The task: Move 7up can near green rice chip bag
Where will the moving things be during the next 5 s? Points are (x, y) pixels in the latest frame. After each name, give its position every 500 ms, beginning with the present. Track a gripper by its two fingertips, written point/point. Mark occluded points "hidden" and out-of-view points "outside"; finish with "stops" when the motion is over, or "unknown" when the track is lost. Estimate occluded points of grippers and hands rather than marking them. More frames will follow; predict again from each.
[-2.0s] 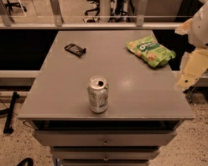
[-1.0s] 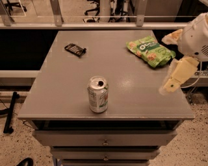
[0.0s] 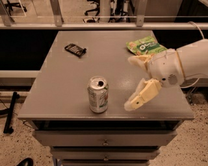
silver 7up can: (98, 94) (98, 94) (98, 94) (99, 93) (102, 88) (121, 75) (126, 70) (141, 67) (158, 62) (170, 58) (170, 58)
robot gripper: (126, 107)/(129, 60) (115, 115)/(119, 68) (106, 119)/(111, 74) (100, 109)/(106, 78) (101, 96)/(105, 79) (119, 83)/(123, 65) (125, 78)/(129, 60) (139, 75)/(144, 59) (156, 69)/(161, 55) (168, 65)/(174, 52) (168, 64)/(173, 52)

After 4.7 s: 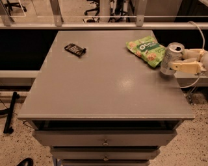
silver 7up can: (172, 59) (169, 57) (161, 54) (156, 51) (159, 50) (164, 49) (168, 50) (169, 49) (173, 49) (175, 48) (171, 47)
green rice chip bag: (150, 51) (148, 49) (145, 45) (144, 43) stops
robot gripper: (169, 65)/(175, 53) (167, 63)/(172, 52) (159, 59)/(164, 48) (155, 56)/(160, 46) (157, 55)/(162, 44) (162, 54)/(167, 44) (166, 55)/(171, 45) (166, 56)/(173, 44) (165, 58)/(177, 42) (164, 62)/(180, 41) (159, 64)/(176, 40)

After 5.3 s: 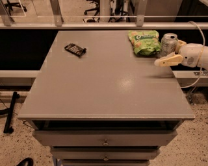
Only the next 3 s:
silver 7up can: (168, 46) (163, 50) (152, 63) (152, 67) stops
robot gripper: (155, 63)/(171, 39) (153, 63)/(168, 39) (153, 65)/(169, 41) (155, 68)/(171, 45) (156, 69)/(173, 47) (159, 68)/(177, 46) (166, 67)/(185, 44)

